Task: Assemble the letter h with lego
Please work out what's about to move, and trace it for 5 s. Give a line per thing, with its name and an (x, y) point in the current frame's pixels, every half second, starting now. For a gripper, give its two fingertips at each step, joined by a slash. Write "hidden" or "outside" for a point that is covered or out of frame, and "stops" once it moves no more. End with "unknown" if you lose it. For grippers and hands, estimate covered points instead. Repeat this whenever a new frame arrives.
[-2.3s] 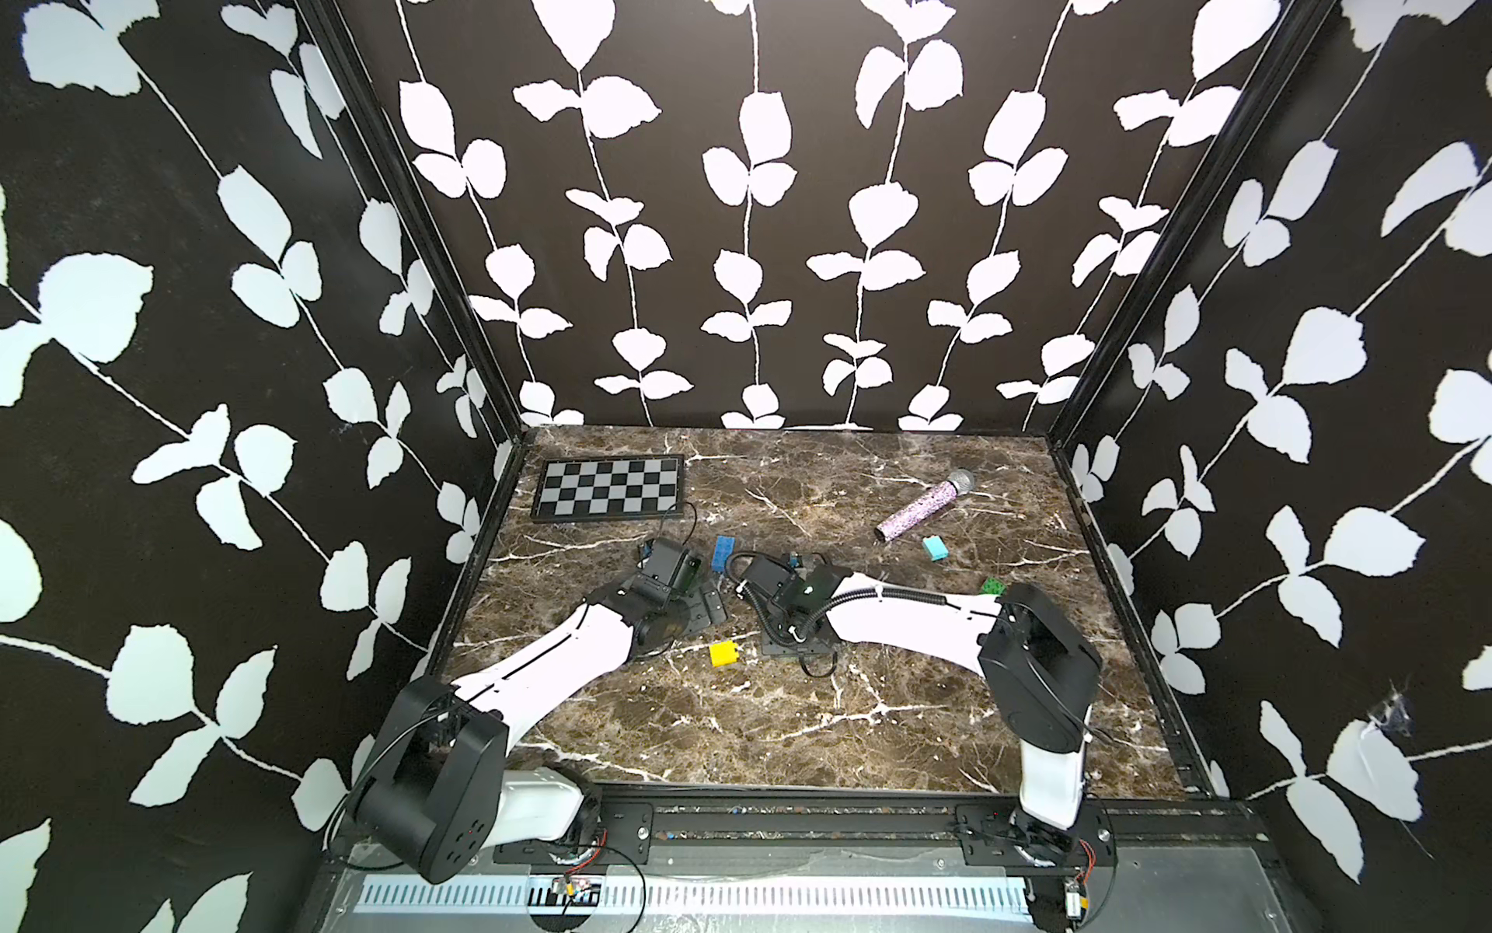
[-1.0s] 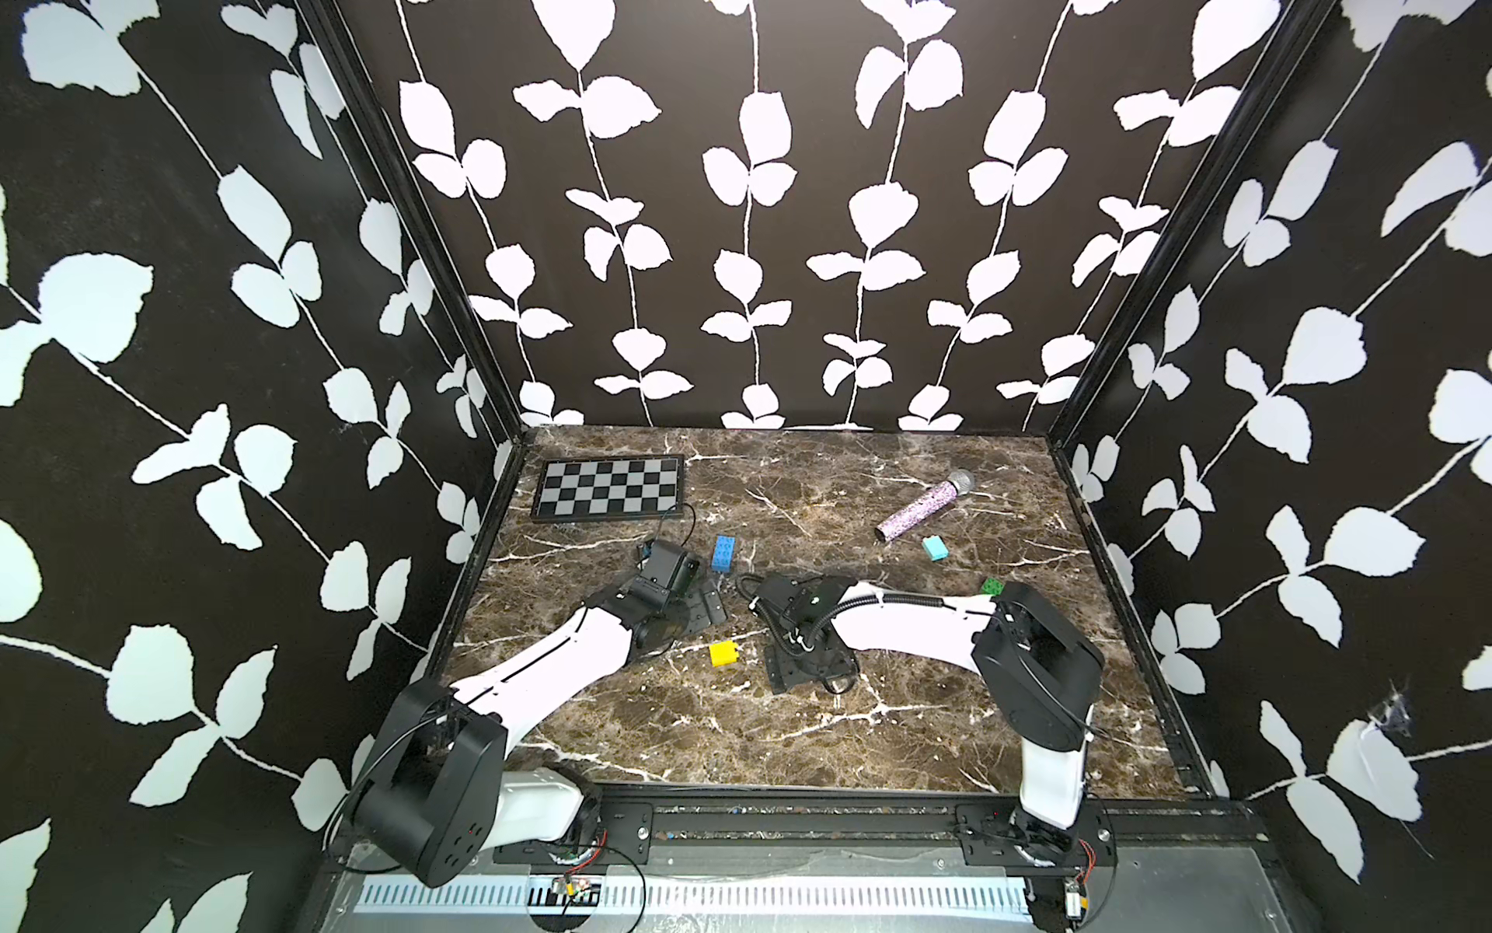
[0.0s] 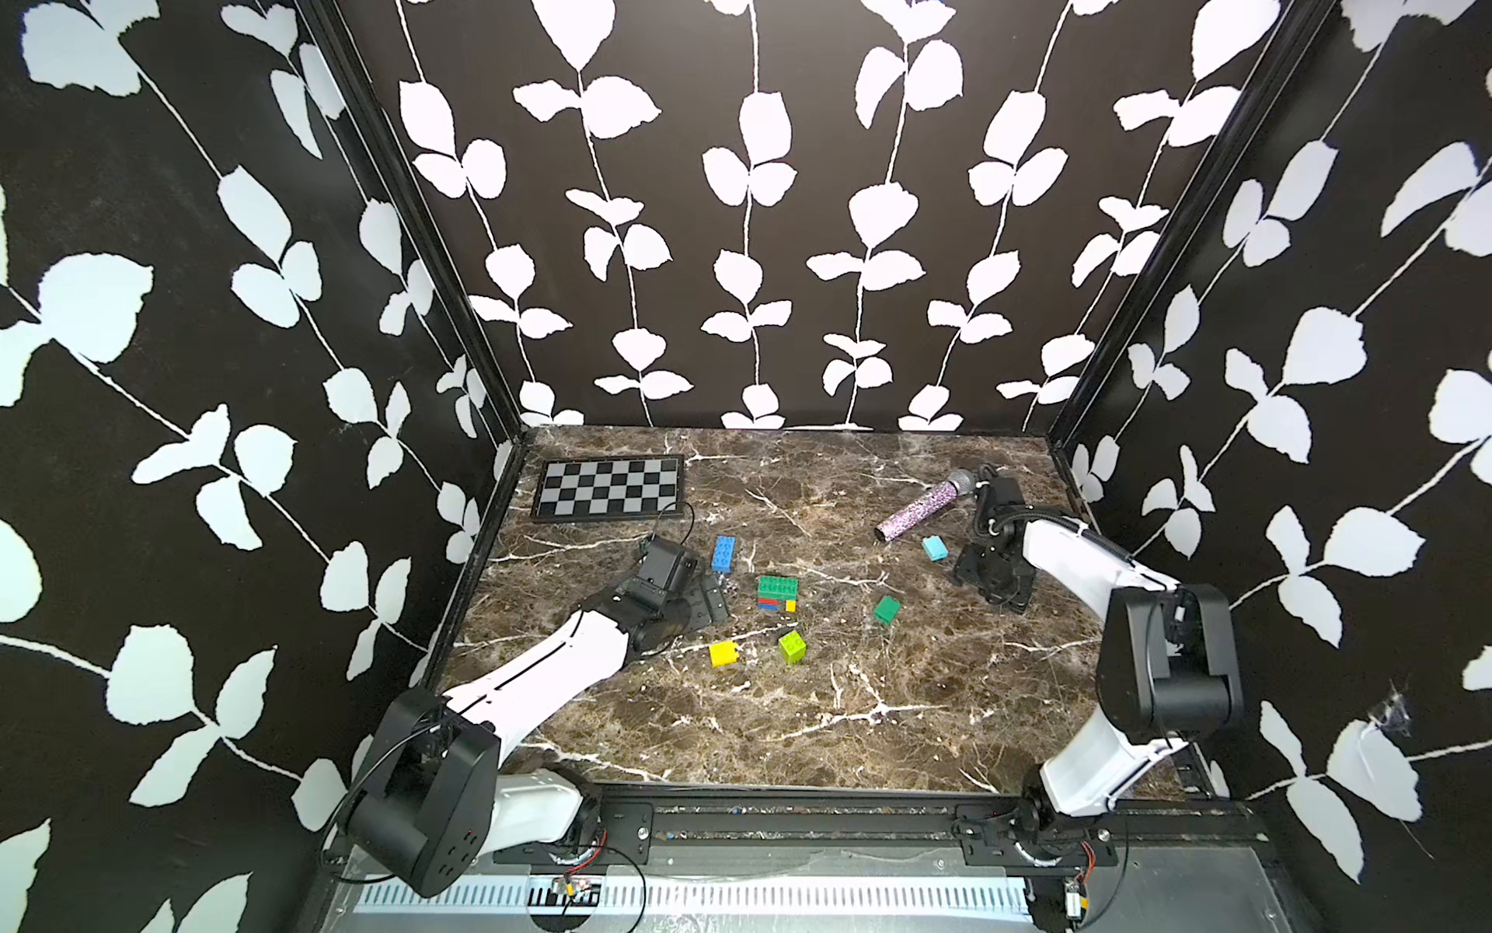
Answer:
robot's right gripper: (963, 584)/(1005, 605) (979, 581)/(1011, 597) (980, 582)/(1003, 593) (982, 584)/(998, 591) (895, 577)/(912, 579) (803, 622)/(818, 615) (785, 636)/(799, 626) stops

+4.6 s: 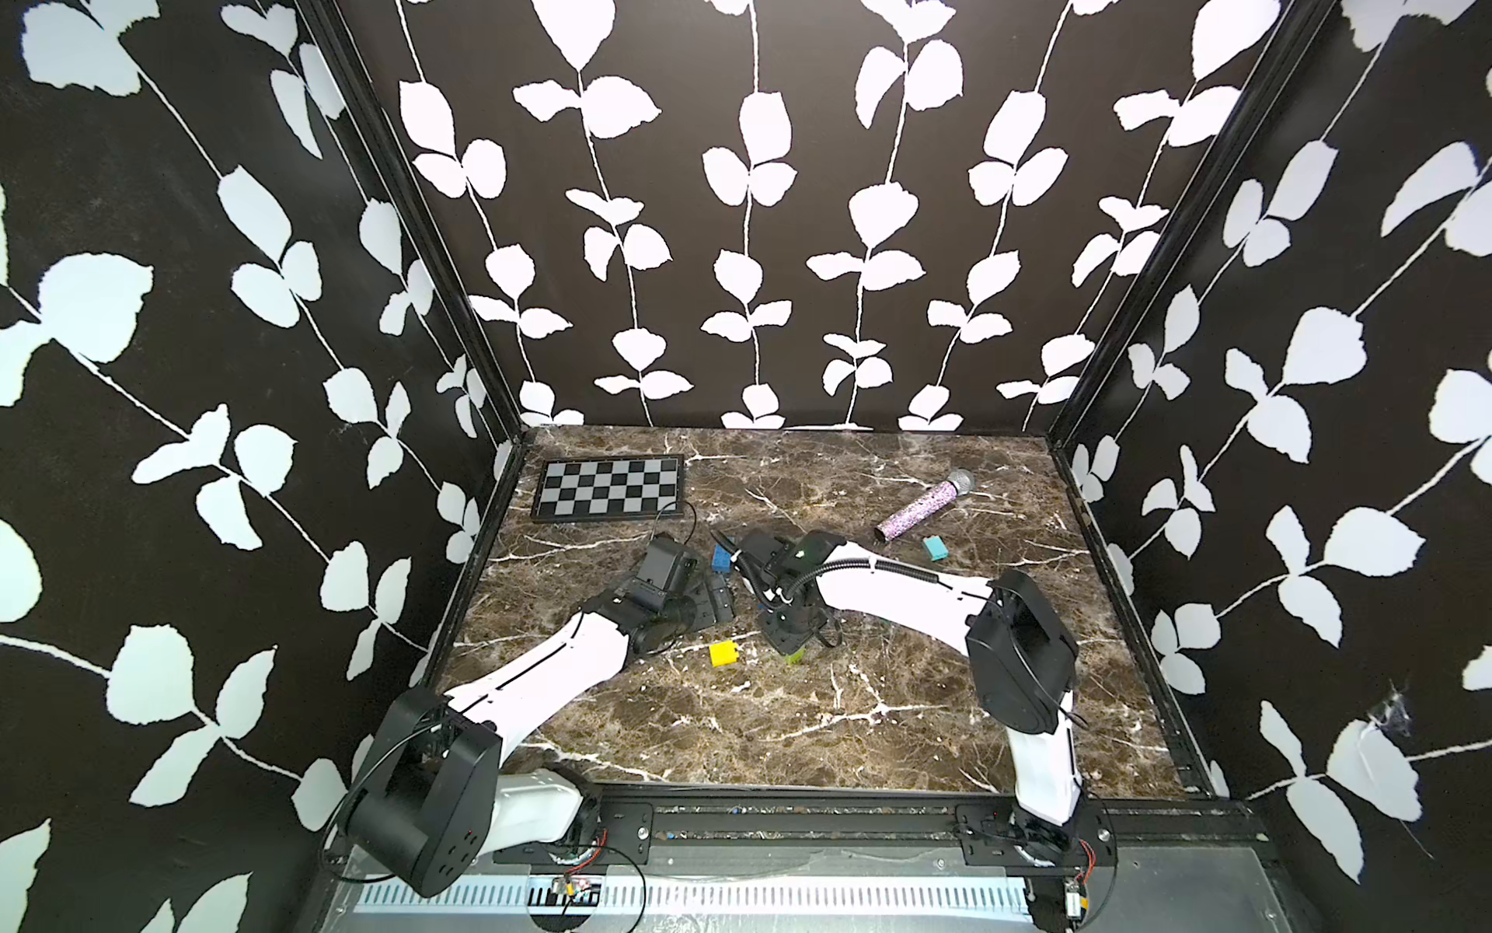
robot's left gripper: (679, 615)/(729, 597) (679, 615)/(729, 597) (672, 613)/(722, 595) (663, 604)/(715, 587) (731, 604)/(784, 608) (754, 651)/(805, 641) (762, 650)/(808, 635) (768, 644)/(802, 633) (772, 651)/(796, 643) (780, 639)/(797, 638) (759, 568)/(777, 570)
robot's right gripper: (783, 645)/(797, 635) (784, 645)/(797, 635) (781, 671)/(814, 648) (777, 639)/(829, 621) (857, 577)/(902, 583) (861, 580)/(905, 586) (853, 579)/(897, 582) (848, 580)/(892, 581) stops

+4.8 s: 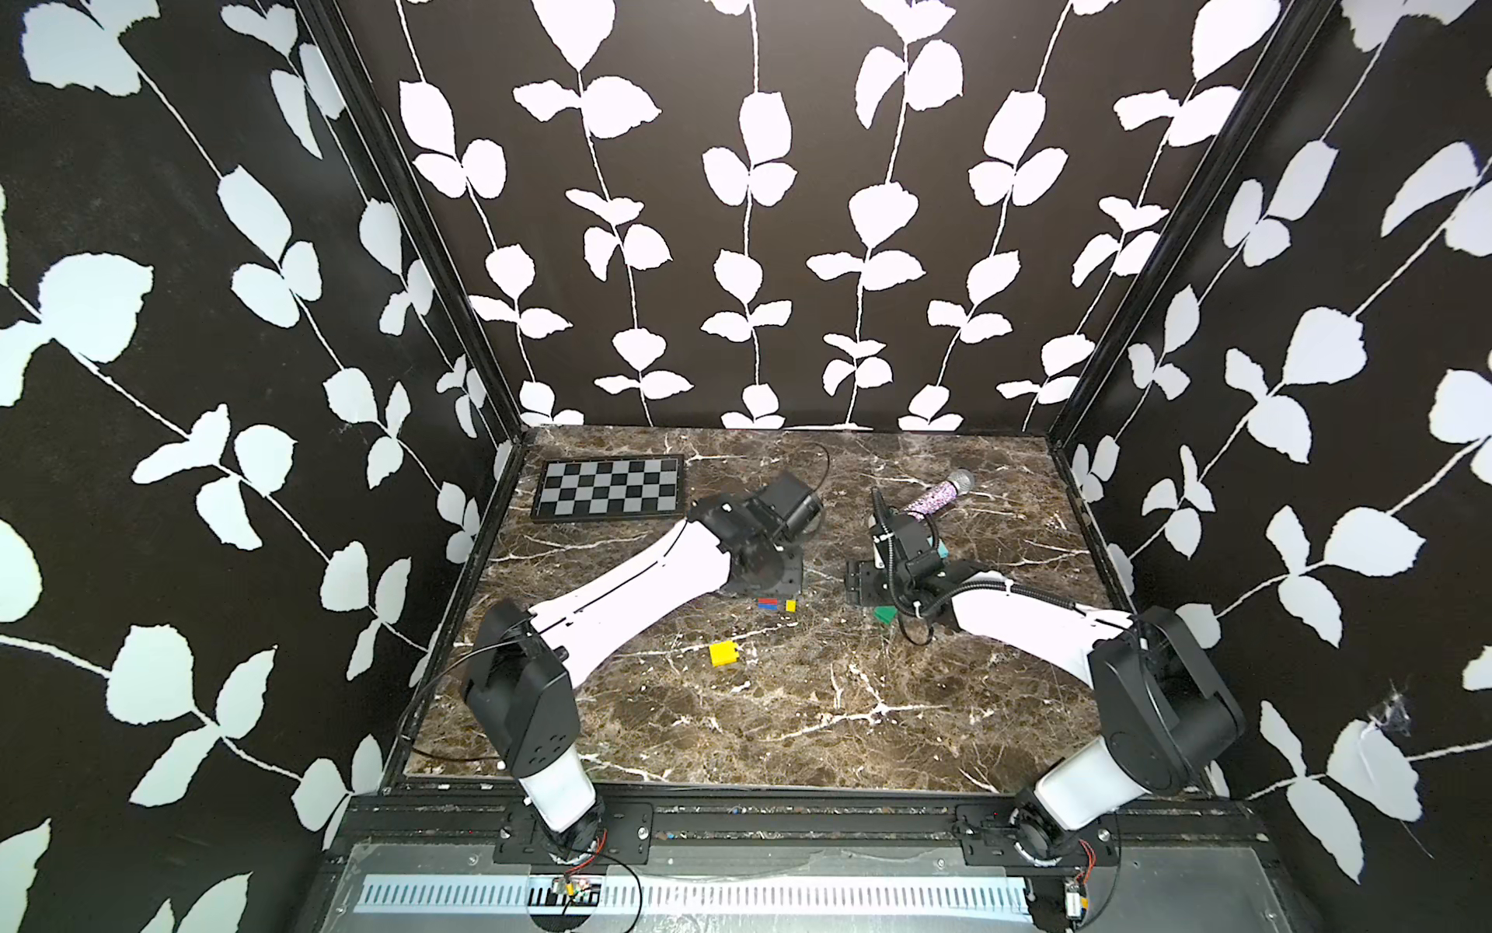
robot's left gripper: (766, 584)/(784, 584) (765, 573)/(782, 577) (764, 573)/(781, 577) (762, 575)/(779, 579) (762, 577)/(778, 580) (760, 577)/(777, 579) (766, 572)/(783, 575) (754, 567)/(805, 574) (691, 590)/(747, 596) (663, 596)/(720, 597) (662, 597)/(718, 595)
robot's right gripper: (845, 579)/(887, 579) (841, 580)/(882, 579) (840, 581)/(881, 580) (840, 582)/(881, 581) (840, 582)/(881, 581) (839, 582)/(880, 581) (838, 582)/(881, 581) (835, 580)/(884, 577) (838, 586)/(884, 574) (795, 596)/(815, 566) (783, 601)/(797, 571)

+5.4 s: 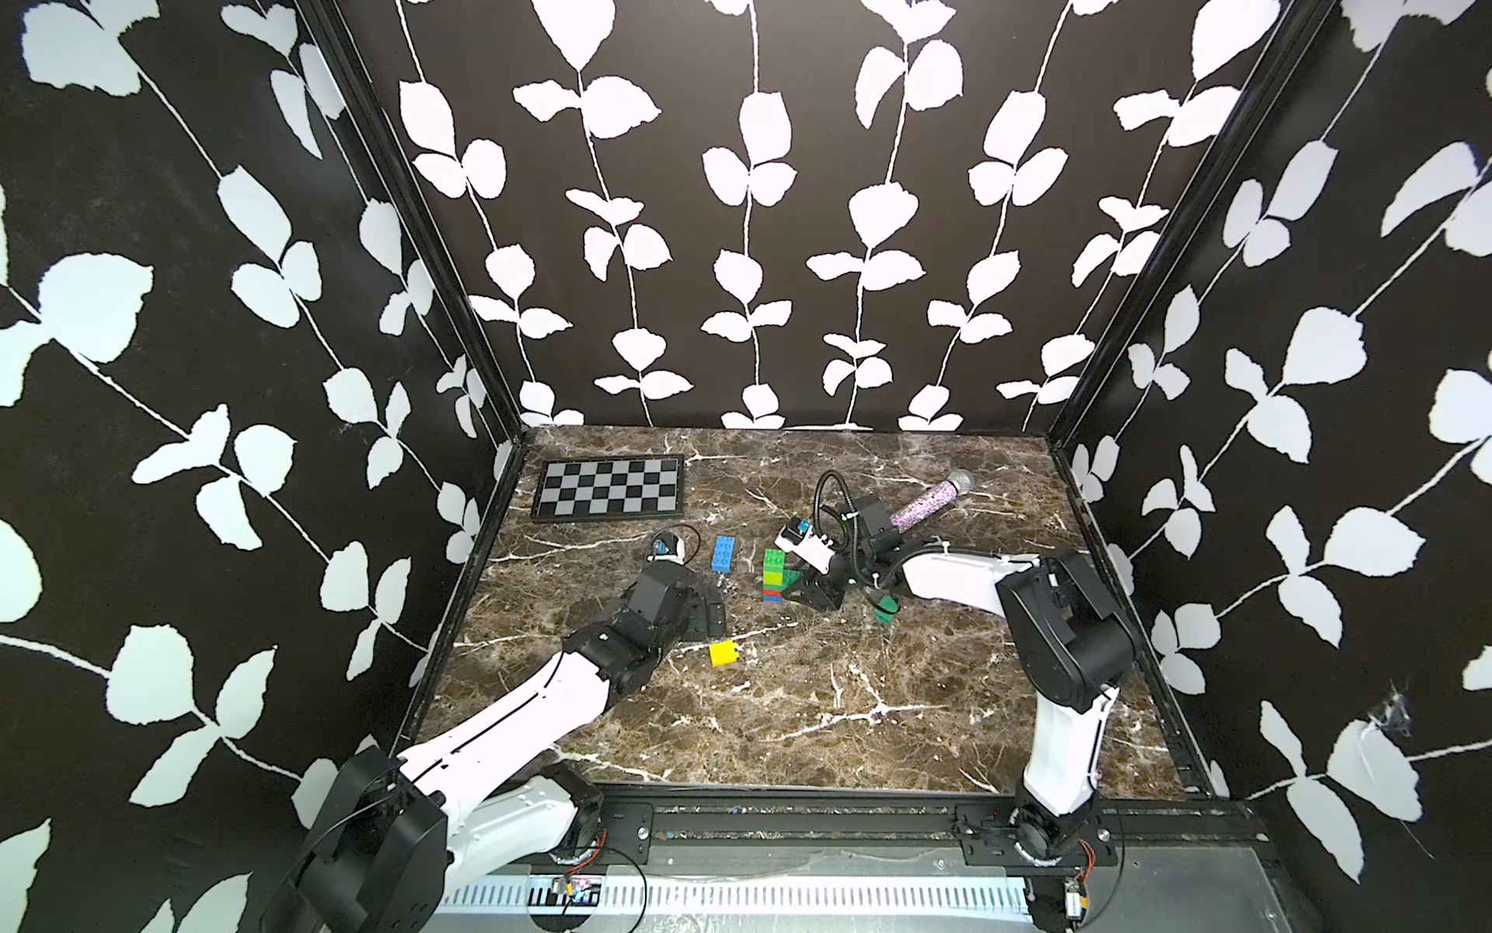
small green lego brick: (774, 560) (772, 525) (741, 525) (736, 531) (731, 536) (727, 541) (727, 541) (731, 538) (748, 520) (761, 508) (765, 508)
lime lego brick: (774, 574) (769, 541) (748, 536) (744, 541) (740, 546) (737, 550) (737, 550) (740, 547) (753, 529) (763, 518) (767, 518)
multicolored lego assembly: (781, 588) (774, 567) (769, 557) (766, 560) (763, 562) (760, 564) (760, 564) (762, 562) (769, 549) stops
robot's right gripper: (782, 596)/(791, 576) (778, 565)/(784, 557) (768, 532)/(775, 536) (767, 533)/(780, 542) (763, 524)/(787, 518) (742, 564)/(771, 541) (735, 571)/(761, 549) (739, 564)/(754, 556) (764, 532)/(776, 537) (765, 520)/(785, 536) (794, 521)/(833, 536)

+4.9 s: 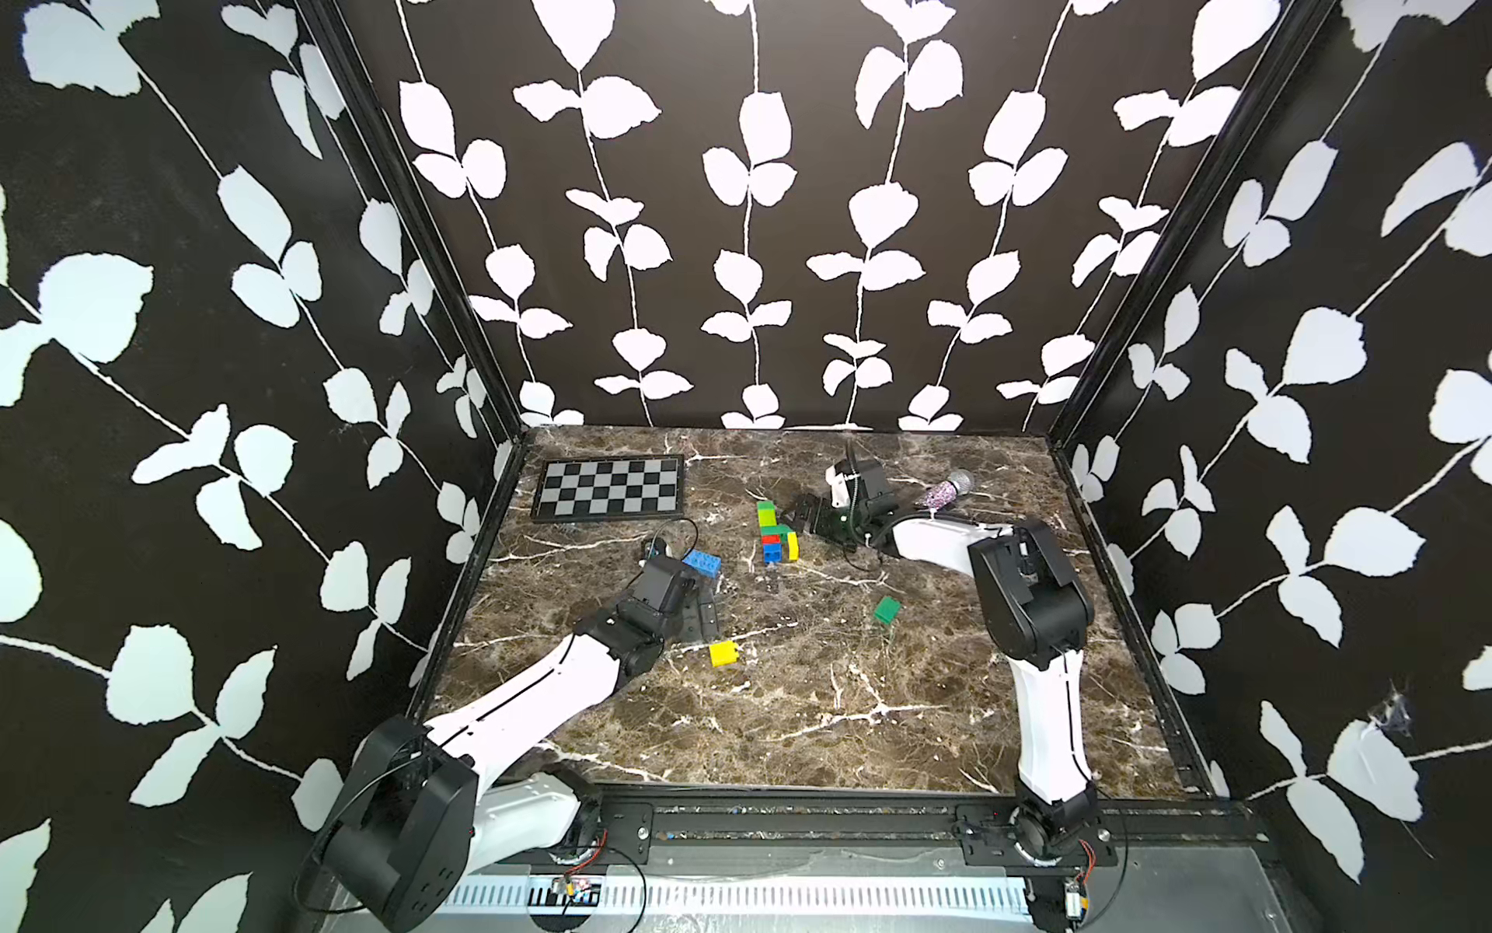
light cyan lego brick: hidden hidden (935, 548) hidden hidden hidden hidden (835, 590) (813, 605) stops
robot's left gripper: (650, 612)/(706, 603) (648, 613)/(703, 602) (666, 616)/(719, 607) (671, 619)/(724, 612) (674, 620)/(725, 613) (676, 620)/(726, 614) (678, 620)/(726, 613) (724, 606)/(760, 602) (792, 615)/(812, 613) (815, 609)/(822, 607) (820, 586)/(825, 586)
robot's right gripper: (781, 516)/(817, 533) (885, 513)/(936, 529) (928, 558)/(971, 570) (924, 540)/(960, 542) (917, 552)/(944, 550) (924, 556)/(944, 554) (919, 559)/(934, 557) (836, 599)/(848, 591) (808, 627)/(818, 616) (806, 630)/(816, 618) (827, 616)/(872, 593)

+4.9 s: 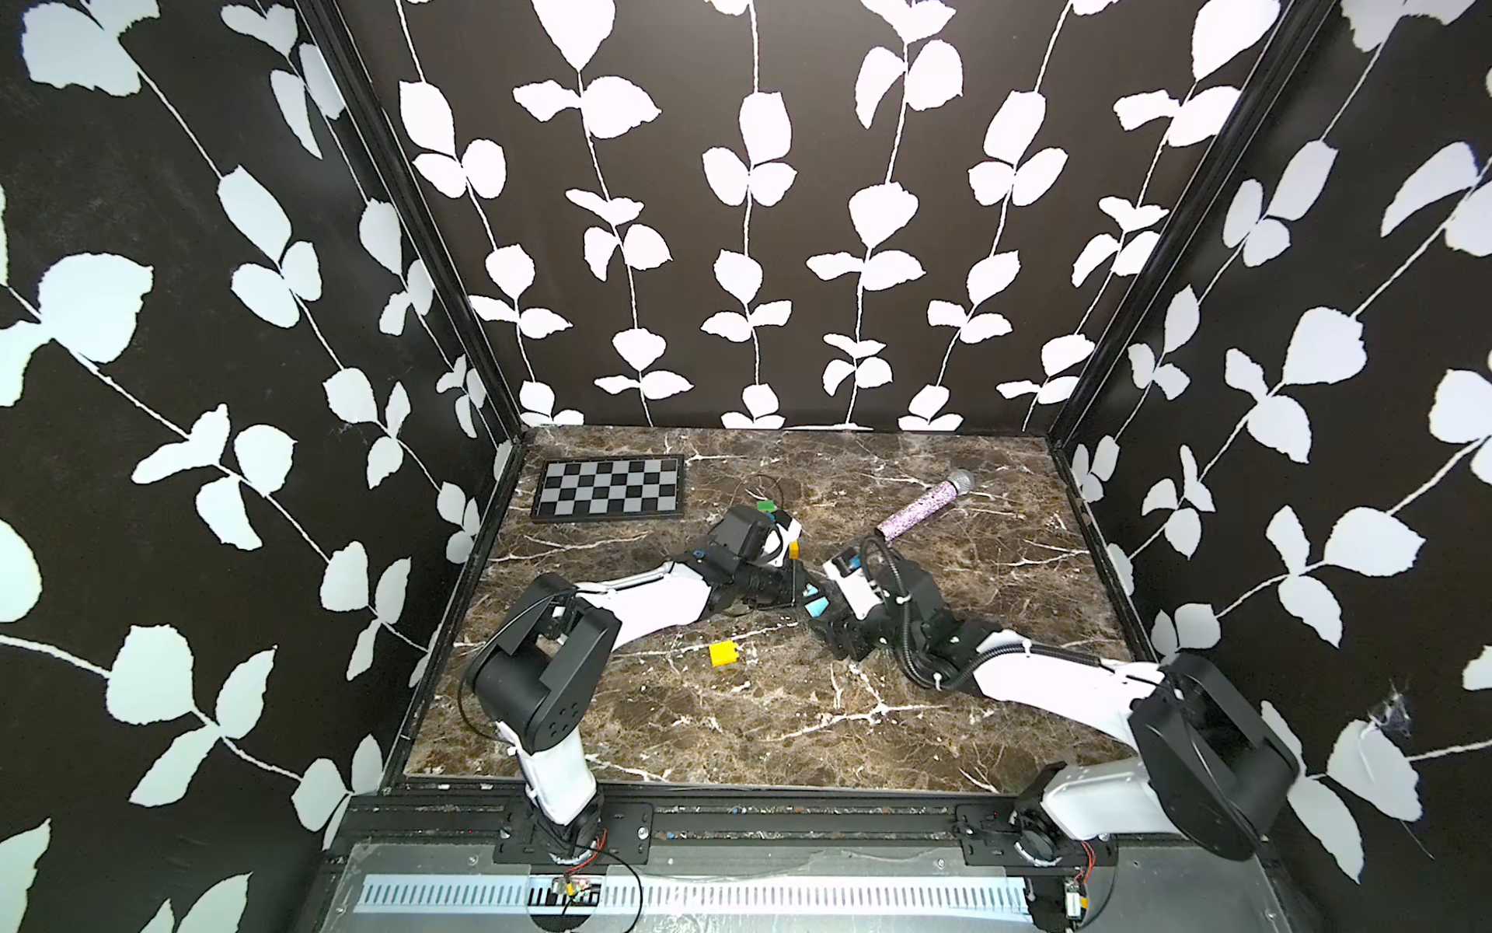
light cyan lego brick: (818, 606) hidden hidden hidden hidden hidden (839, 574) (839, 574) (839, 574) (839, 574) hidden
dark green lego brick: hidden hidden (886, 611) (886, 611) (886, 611) (886, 611) (886, 611) hidden hidden hidden (853, 613)
robot's left gripper: (818, 594)/(823, 594) (835, 580)/(841, 581) (834, 558)/(841, 558) (838, 557)/(844, 558) (837, 564)/(846, 564) (826, 563)/(855, 565) (781, 536)/(838, 541) (744, 570)/(798, 573) (756, 574)/(808, 579) (761, 575)/(811, 581) (795, 580)/(839, 588)
robot's right gripper: (812, 623)/(842, 600) (901, 587)/(953, 601) (914, 593)/(967, 614) (912, 595)/(965, 616) (913, 592)/(965, 613) (913, 593)/(962, 613) (877, 603)/(916, 616) (866, 609)/(902, 617) (869, 604)/(897, 609) (875, 609)/(894, 611) (854, 609)/(868, 608)

